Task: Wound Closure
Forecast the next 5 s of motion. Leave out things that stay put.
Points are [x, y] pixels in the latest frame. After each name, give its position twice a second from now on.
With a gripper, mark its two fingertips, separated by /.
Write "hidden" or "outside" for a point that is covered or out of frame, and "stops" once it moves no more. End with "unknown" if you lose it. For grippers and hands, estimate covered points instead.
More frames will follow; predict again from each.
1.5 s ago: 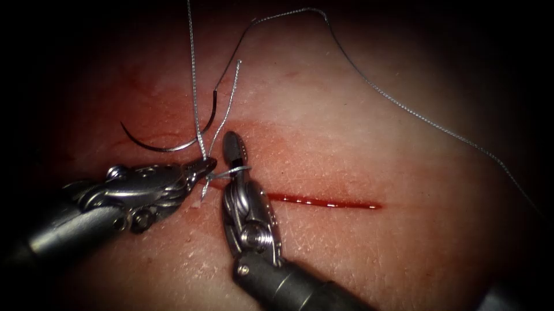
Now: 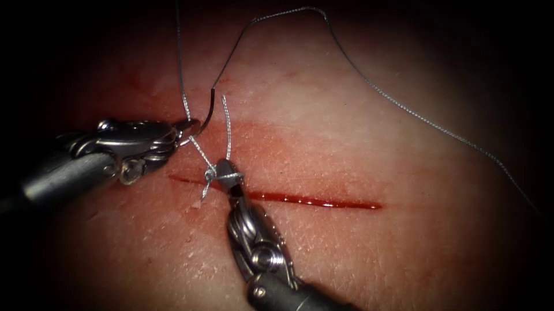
curved suture needle: [172, 134] [174, 134] [176, 134] [179, 136] [183, 138] [187, 137] [191, 137] [194, 137] [195, 137] [190, 133] [177, 135]
long grey needle thread: [368, 82] [368, 83] [368, 84] [367, 85] [366, 85] [366, 87] [367, 90] [368, 92] stops
grey braided suture strand: [203, 125] [204, 125] [205, 125] [206, 130] [206, 136] [207, 138] [209, 137] [209, 136] [208, 137] [200, 113] [183, 118]
short grey suture tail: [229, 143] [219, 165] [209, 188] [198, 214] [188, 238] [186, 247] [186, 249] [185, 250] [183, 252] [152, 188] [141, 187]
left gripper: [198, 122]/[200, 126] [201, 102]/[203, 106] [204, 83]/[206, 87] [205, 75]/[207, 79] [205, 74]/[208, 78] [203, 72]/[207, 76] [198, 70]/[203, 74] [193, 69]/[198, 72] [190, 68]/[196, 72] [182, 59]/[187, 63] [180, 67]/[184, 73]
right gripper: [222, 161]/[228, 161] [211, 188]/[216, 185] [201, 215]/[205, 209] [190, 244]/[191, 236] [187, 265]/[186, 259] [196, 269]/[194, 263] [195, 274]/[194, 267] [192, 277]/[190, 271] [190, 280]/[190, 274] [196, 301]/[174, 265] [222, 275]/[216, 227]

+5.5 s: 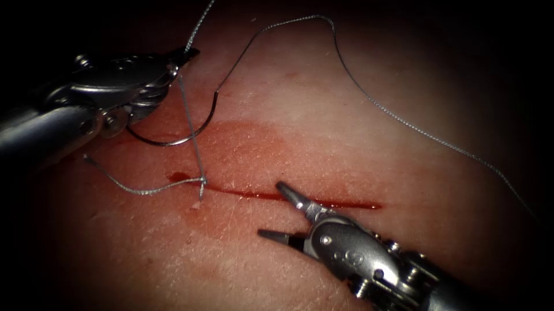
grey braided suture strand: [180, 117] [183, 119] [191, 117] [197, 112] [203, 107] [206, 106] [200, 113] [205, 122] [210, 130] [208, 132] [201, 128]
short grey suture tail: [138, 187] [136, 190] [139, 188] [145, 174] [153, 159] [159, 152] [142, 174] [147, 204] [153, 235] [152, 229] [147, 199]
left gripper: [197, 49]/[198, 53] [206, 53]/[208, 56] [215, 54]/[216, 57] [224, 47]/[226, 50] [233, 41]/[235, 44] [237, 39]/[239, 43] [238, 40]/[240, 43] [239, 42]/[242, 45] [239, 43]/[244, 48] [242, 39]/[246, 43] [245, 30]/[247, 34]
right gripper: [259, 232]/[278, 184] [196, 213]/[225, 168] [138, 225]/[177, 187] [151, 194]/[184, 177] [164, 169]/[188, 169] [171, 166]/[177, 166] [145, 164]/[151, 165] [157, 197]/[162, 197] [169, 230]/[174, 229] [180, 220]/[191, 212] [190, 181]/[212, 161]

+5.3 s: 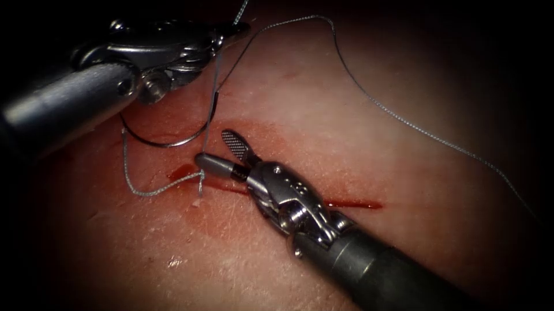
grey braided suture strand: [197, 125] [196, 126] [197, 126] [216, 76] [176, 104] [154, 124] [160, 117] [188, 95] [206, 85] [208, 87] [208, 91]
short grey suture tail: [144, 181] [144, 186] [144, 187] [144, 191] [144, 192] [144, 193] [145, 185] [159, 148] [169, 126] [171, 128] [168, 131]
left gripper: [248, 25]/[248, 29] [248, 21]/[249, 25] [253, 20]/[254, 23] [253, 21]/[254, 24] [162, 112]/[163, 116] [134, 180]/[130, 188] [147, 165]/[145, 172] [171, 120]/[171, 125] [189, 104]/[189, 109] [191, 106]/[191, 111] [185, 114]/[185, 119]
right gripper: [197, 158]/[225, 131] [168, 156]/[199, 127] [151, 155]/[182, 125] [174, 135]/[183, 125] [216, 135]/[241, 117] [216, 146]/[252, 121] [202, 154]/[239, 129] [193, 181]/[224, 147] [169, 178]/[199, 142] [147, 177]/[179, 141] [151, 175]/[185, 138]

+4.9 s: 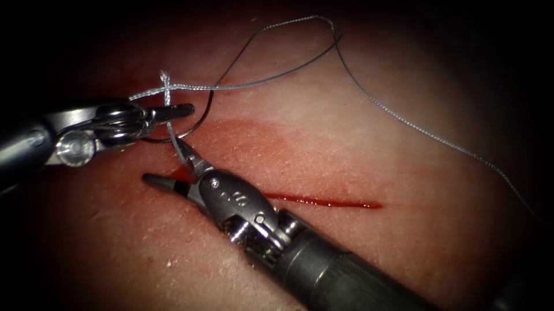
curved suture needle: [170, 130] [170, 130] [170, 130] [170, 130] [170, 130] [170, 130] [169, 129] [169, 128] [165, 125] [204, 128] [223, 132]
long grey needle thread: [368, 95] [368, 95] [368, 95] [368, 95] [368, 95] [368, 95] [368, 95] [368, 95] [365, 93] [391, 72] [406, 61]
grey braided suture strand: [209, 87] [204, 107] [198, 127] [192, 147] [192, 147] [192, 147] [192, 146] [192, 146] [192, 149] stops
short grey suture tail: [171, 129] [154, 143] [136, 156] [118, 170] [118, 170] [118, 170] [118, 170] [118, 170] [113, 175] [107, 179] [107, 179]
left gripper: [193, 107]/[193, 112] [153, 142]/[153, 147] [114, 177]/[113, 182] [74, 213]/[74, 217] [184, 67]/[183, 72] [146, 78]/[144, 110] [132, 98]/[133, 152] [145, 97]/[153, 153] [157, 112]/[164, 142] [196, 136]/[199, 143] [212, 137]/[215, 139]
right gripper: [143, 178]/[177, 140] [183, 162]/[219, 128] [223, 147]/[261, 116] [263, 131]/[303, 104] [265, 125]/[306, 96] [266, 121]/[307, 92] [261, 123]/[303, 94] [258, 125]/[300, 96] [257, 127]/[299, 97] [231, 125]/[274, 102] [241, 121]/[285, 107]

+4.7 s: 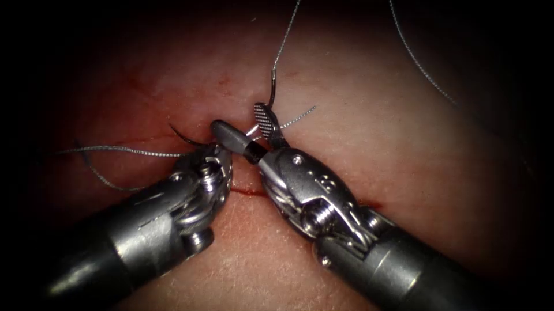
curved suture needle: [232, 131] [216, 132] [215, 130] [221, 127] [251, 121] [281, 115] [287, 116] [275, 123] [261, 124] [261, 128] [276, 132]
long grey needle thread: [411, 59] [403, 62] [404, 59] [407, 55] [417, 47] [426, 38] [426, 40] [419, 48] [407, 62] [400, 62] [395, 59]
left gripper: [222, 138]/[225, 143] [204, 136]/[208, 137] [204, 132]/[208, 134] [210, 127]/[211, 130] [239, 117]/[227, 125] [267, 108]/[244, 120] [276, 114]/[257, 125] [271, 131]/[267, 137] [261, 134]/[258, 139] [261, 139]/[258, 144] [260, 148]/[254, 146]
right gripper: [214, 124]/[258, 105] [260, 119]/[304, 109] [248, 103]/[274, 97] [244, 88]/[255, 85] [270, 77]/[278, 71] [295, 66]/[301, 56] [296, 67]/[300, 55] [280, 76]/[284, 63] [273, 73]/[293, 48] [269, 89]/[275, 76] [278, 91]/[284, 78]

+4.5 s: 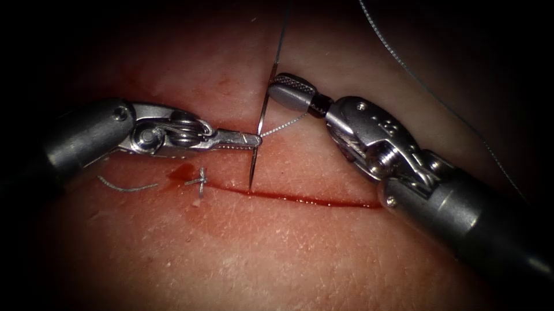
curved suture needle: [261, 128] [276, 132] [291, 136] [306, 140] [292, 126] [283, 120] [283, 123] [295, 114] [275, 125] [273, 150] [277, 154]
long grey needle thread: [400, 62] [395, 59] [390, 55] [385, 52] [331, 55] [321, 54] [377, 49] [323, 118] [300, 160] [302, 181] [303, 182]
left gripper: [261, 139]/[258, 144] [260, 148]/[254, 146] [260, 158]/[251, 148] [260, 167]/[248, 149] [262, 215]/[257, 213] [262, 242]/[261, 248] [261, 236]/[259, 242] [265, 227]/[264, 233] [268, 228]/[267, 234] [270, 232]/[268, 238] [270, 232]/[268, 238]
right gripper: [269, 89]/[275, 76] [278, 91]/[284, 78] [287, 94]/[293, 81] [296, 96]/[301, 83] [279, 86]/[284, 72] [271, 79]/[276, 64] [276, 76]/[281, 61] [288, 79]/[295, 66] [265, 102]/[271, 88] [263, 129]/[269, 116] [266, 133]/[272, 120]

